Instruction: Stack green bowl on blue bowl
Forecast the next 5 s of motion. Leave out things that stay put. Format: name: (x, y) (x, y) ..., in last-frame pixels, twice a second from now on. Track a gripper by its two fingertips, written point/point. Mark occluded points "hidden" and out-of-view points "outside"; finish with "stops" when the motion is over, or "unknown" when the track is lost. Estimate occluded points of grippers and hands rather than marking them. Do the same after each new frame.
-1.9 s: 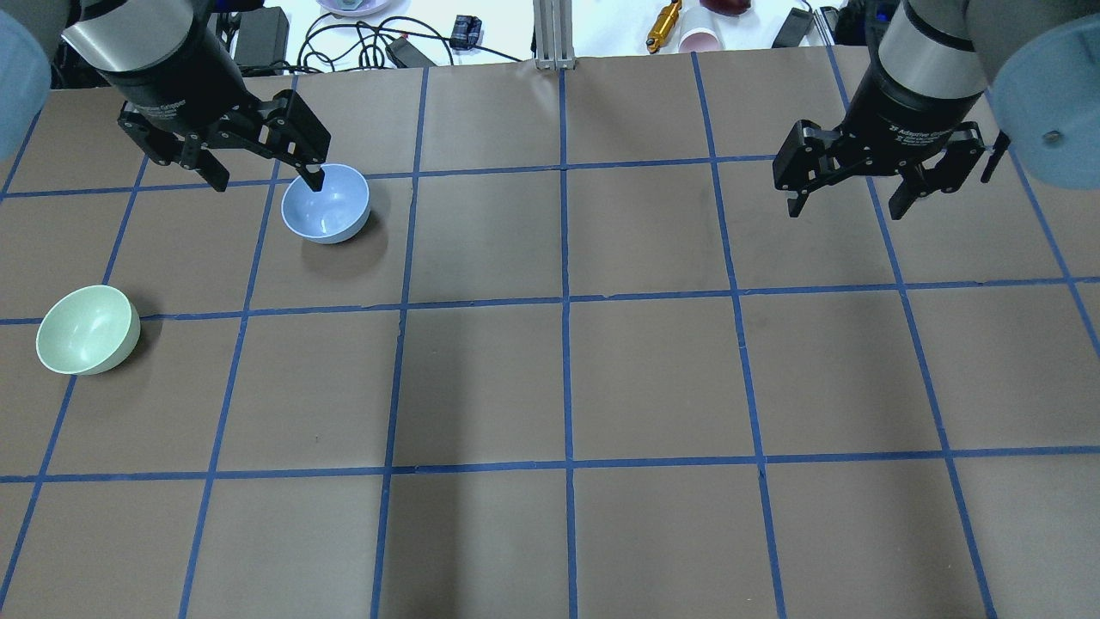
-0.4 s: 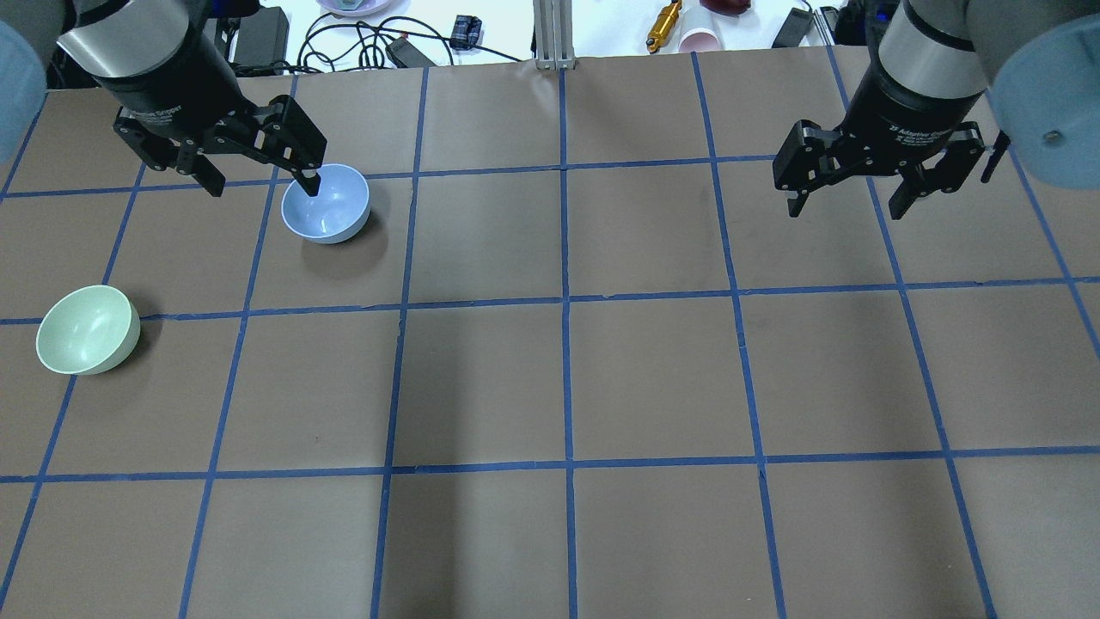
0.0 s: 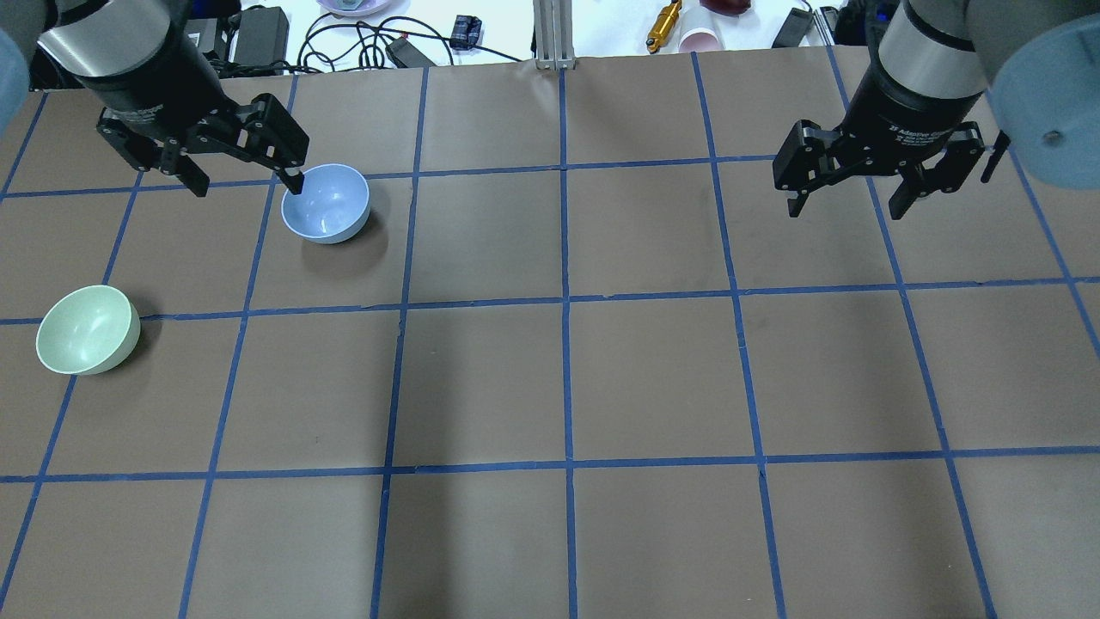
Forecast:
robot's left gripper: (169, 196)/(253, 189) (100, 233)/(174, 224) (33, 269)/(98, 260) (11, 300)/(70, 293) (10, 322)/(63, 317) (32, 326)/(79, 323) (48, 333)/(92, 332) (56, 338)/(99, 336) (64, 342)/(104, 341) (75, 345)/(99, 344) (80, 342)/(89, 342)

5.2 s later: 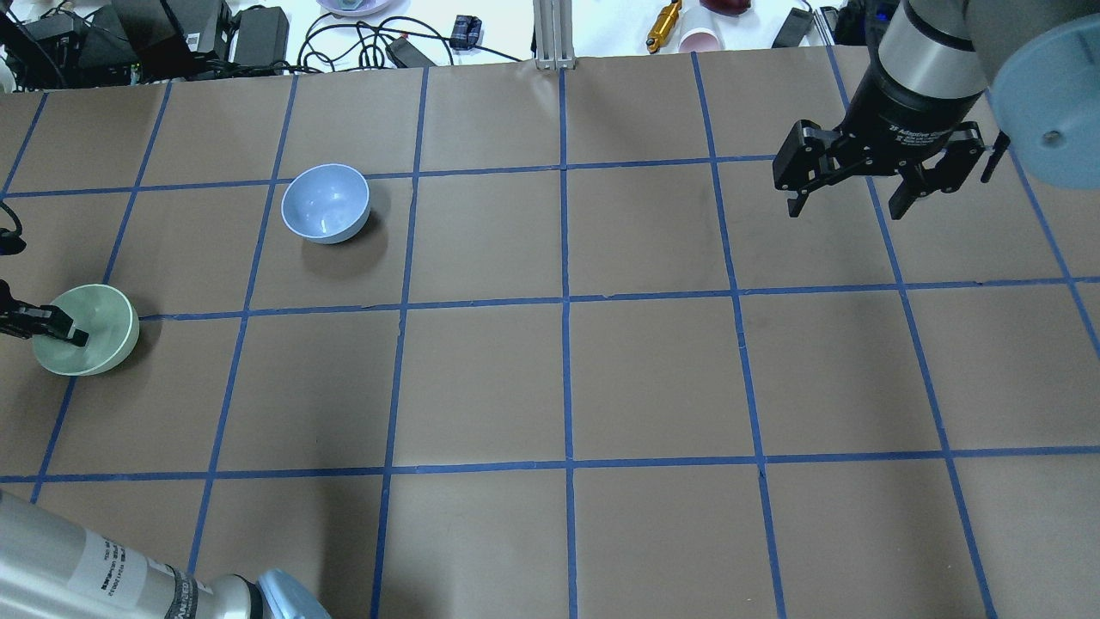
green bowl: (86, 330) (77, 321) (68, 294) (106, 241) (181, 186) (252, 150) (285, 150) (297, 162) (306, 175) stops
robot's left gripper: (75, 339)/(83, 339) (66, 334)/(71, 334) (49, 309)/(55, 309) (94, 255)/(99, 253) (166, 210)/(171, 207) (234, 177)/(240, 174) (272, 177)/(277, 173) (284, 189)/(289, 186) (292, 201)/(296, 198) stops

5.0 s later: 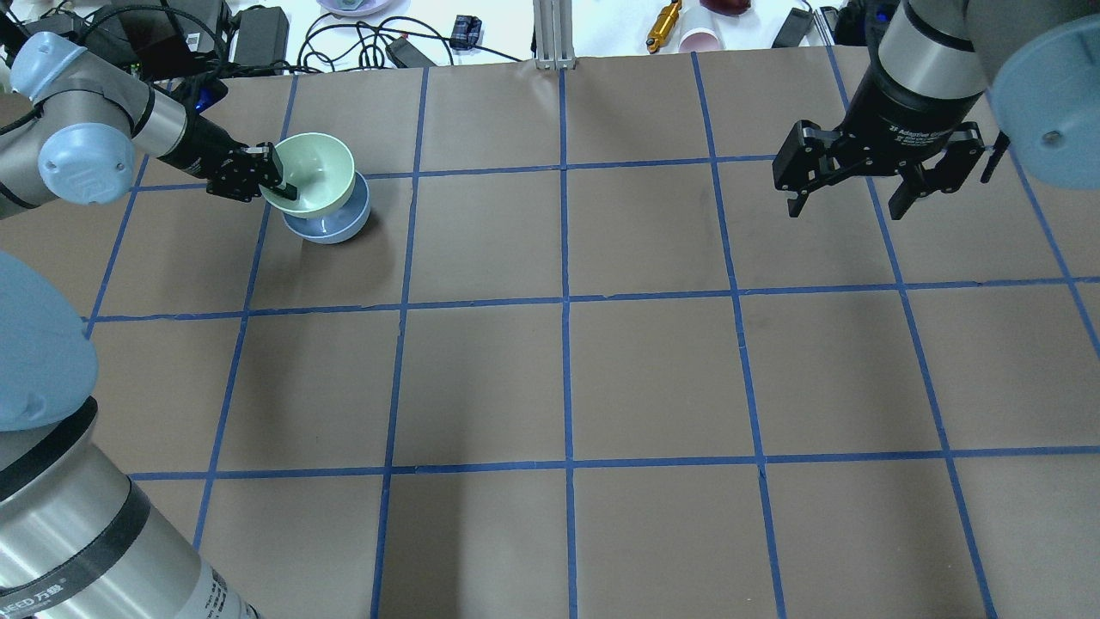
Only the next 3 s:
green bowl: (309, 175) (320, 193) stops
robot's left gripper: (292, 198)/(297, 195) (283, 202)/(304, 189) (260, 189)/(301, 165) (249, 177)/(301, 155) (236, 166)/(306, 148) (210, 169)/(295, 159) (201, 164)/(293, 158)

